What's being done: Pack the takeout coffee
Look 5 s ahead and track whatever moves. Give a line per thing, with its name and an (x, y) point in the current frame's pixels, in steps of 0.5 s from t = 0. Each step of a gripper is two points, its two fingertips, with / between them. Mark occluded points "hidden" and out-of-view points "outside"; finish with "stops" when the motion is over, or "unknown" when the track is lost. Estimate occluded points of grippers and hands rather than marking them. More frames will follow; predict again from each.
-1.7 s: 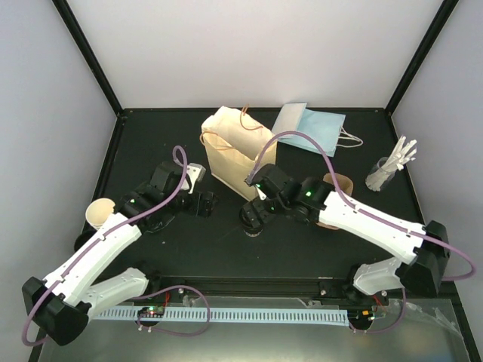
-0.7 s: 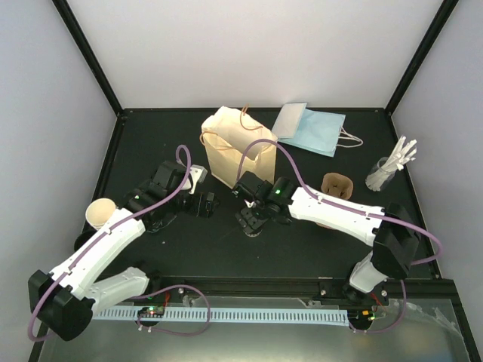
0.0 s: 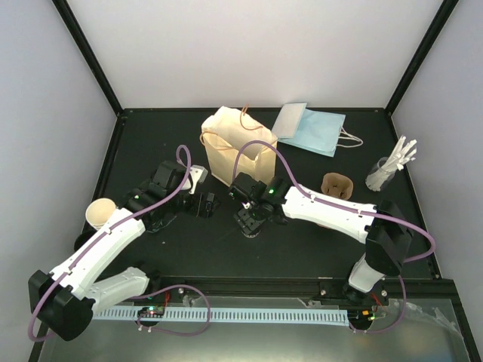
cream paper bag with orange handles: (239, 155) (239, 155) (239, 155) (239, 155) (239, 155) (239, 155) (239, 155) (239, 155) (237, 157) (233, 163) (233, 174)
black lidded coffee cup: (251, 222) (252, 220) (253, 218) (254, 215) (261, 209) (266, 190) (265, 155) (256, 139) (247, 145) (248, 160) (253, 175)
left gripper: (217, 210)/(220, 200) (215, 209)/(218, 199) (212, 208)/(215, 197) (209, 207)/(212, 196) (197, 188)/(198, 175) (194, 149)/(195, 136) (208, 119)/(210, 108) (220, 121)/(223, 114) (221, 124)/(224, 118) (223, 133)/(226, 127) (217, 146)/(220, 139)
right gripper: (237, 219)/(250, 233) (239, 216)/(252, 232) (242, 214)/(254, 230) (244, 212)/(257, 229) (253, 204)/(266, 225) (262, 185)/(275, 208) (262, 151)/(274, 174) (249, 136)/(261, 159) (239, 143)/(248, 164) (239, 158)/(252, 178) (246, 174)/(260, 193)

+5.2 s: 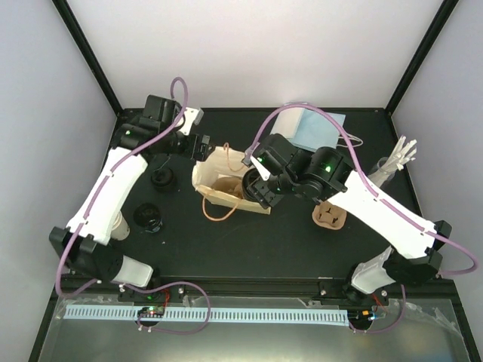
cream paper bag with orange handles: (232, 181) (237, 194) (241, 207) (241, 208) (244, 206) (245, 212) (247, 221) (239, 224) (241, 228) (246, 233) (250, 235)
black lidded coffee cup: (255, 184) (260, 196) (265, 207) (264, 208) (262, 212) (262, 217) (263, 222) (257, 219) hidden hidden hidden
brown pulp cup carrier: (237, 189) (238, 196) (240, 204) (240, 204) (242, 200) (244, 203) (244, 208) (241, 211) hidden hidden hidden
left gripper: (211, 154)/(214, 147) (222, 182)/(222, 173) (232, 210)/(231, 198) (234, 211)/(232, 202) (236, 200)/(237, 191) (232, 202)/(234, 194) (227, 209)/(229, 200) (225, 214)/(227, 206) (220, 217)/(228, 204) (215, 219)/(231, 200) (226, 166)/(228, 157)
right gripper: (248, 183)/(263, 201) (254, 194)/(267, 213) (259, 205)/(272, 224) (259, 206)/(272, 226) (257, 209)/(269, 228) (255, 213)/(271, 227) (254, 216)/(275, 224) (248, 215)/(269, 222) (247, 222)/(268, 226) (247, 232)/(270, 233) (251, 235)/(274, 235)

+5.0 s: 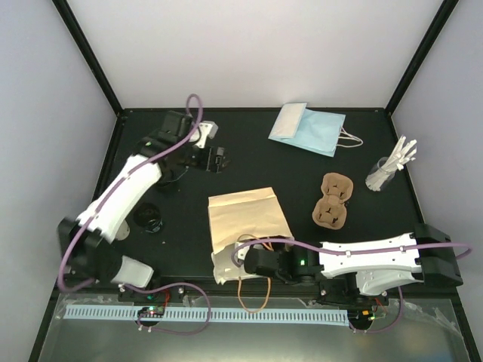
cream paper bag with orange handles: (250, 235) (250, 234) (250, 232) (250, 233) (250, 231) (250, 231) (249, 232) (251, 233) (250, 234) (248, 231) (238, 226)
left gripper: (226, 166)/(228, 157) (239, 171)/(243, 162) (246, 181)/(251, 174) (255, 186)/(259, 180) (258, 188)/(263, 184) (259, 190)/(264, 186) (260, 193)/(265, 190) (260, 194)/(265, 191) (260, 194)/(265, 191) (260, 194)/(264, 191) (248, 189)/(253, 185)
right gripper: (251, 235)/(274, 235) (252, 233)/(275, 233) (252, 231)/(275, 231) (251, 231)/(274, 231) (252, 227)/(275, 229) (253, 223)/(275, 226) (252, 223)/(275, 226) (252, 221)/(275, 224) (250, 220)/(273, 223) (248, 217)/(271, 221) (241, 213)/(264, 216)

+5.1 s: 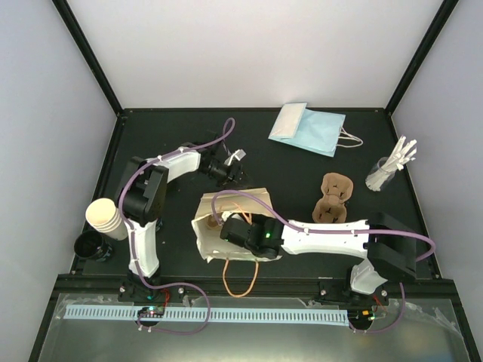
left gripper: (245, 188)/(250, 183) (247, 190)/(252, 186) (253, 193)/(259, 190) (254, 194)/(259, 191) (254, 194)/(259, 191) (254, 194)/(259, 191) (254, 195)/(259, 192) (254, 194)/(259, 191) (254, 194)/(259, 191) stops

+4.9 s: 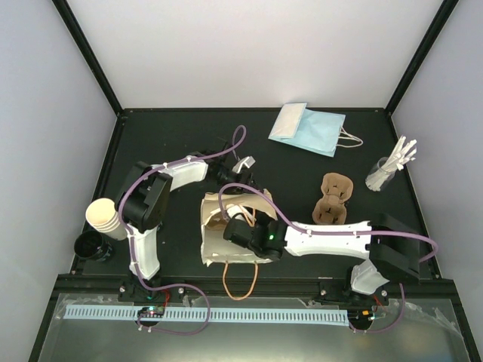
cream paper bag with orange handles: (240, 227) (231, 231) (229, 233) (228, 235) (227, 234) (225, 231) (224, 230) (232, 230) (237, 228) (235, 221) (230, 210)
brown pulp cup carrier: (235, 219) hidden hidden hidden hidden (224, 219) (223, 218) (227, 217) (230, 219) (230, 217) (228, 212)
left gripper: (257, 194)/(262, 190) (251, 180)/(256, 172) (248, 185)/(254, 179) (250, 193)/(256, 189) (253, 194)/(259, 190) (253, 192)/(259, 188) (253, 192)/(259, 188) (263, 191)/(268, 185) (259, 176)/(264, 170) (241, 168)/(247, 157) (214, 168)/(223, 151)
right gripper: (244, 213)/(267, 217) (234, 219)/(257, 222) (234, 222)/(257, 225) (231, 224)/(254, 227) (230, 222)/(253, 225) (230, 216)/(253, 221) (228, 215)/(251, 220) (232, 237)/(252, 245) (233, 241)/(253, 250) (229, 229)/(250, 239) (221, 212)/(241, 221)

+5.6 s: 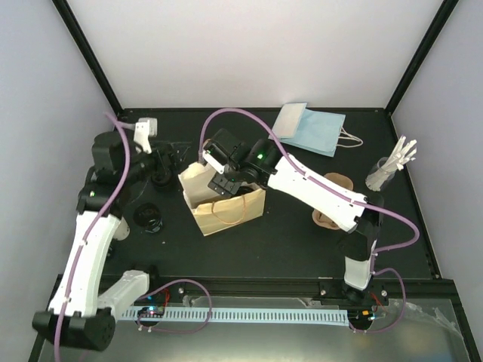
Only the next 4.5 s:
left gripper: (180, 169)/(191, 143) (184, 186)/(196, 165) (187, 189)/(199, 167) (188, 189)/(201, 167) (189, 188)/(202, 167) (189, 187)/(203, 167) (188, 192)/(203, 172) (184, 199)/(195, 182) (179, 213)/(190, 195) (180, 216)/(190, 198)
right gripper: (211, 189)/(229, 199) (219, 168)/(235, 183) (239, 179)/(254, 192) (255, 183)/(282, 171) (269, 188)/(307, 153) (273, 207)/(305, 168) (275, 206)/(303, 173) (260, 179)/(271, 196) (247, 167)/(255, 189) (240, 156)/(249, 180)

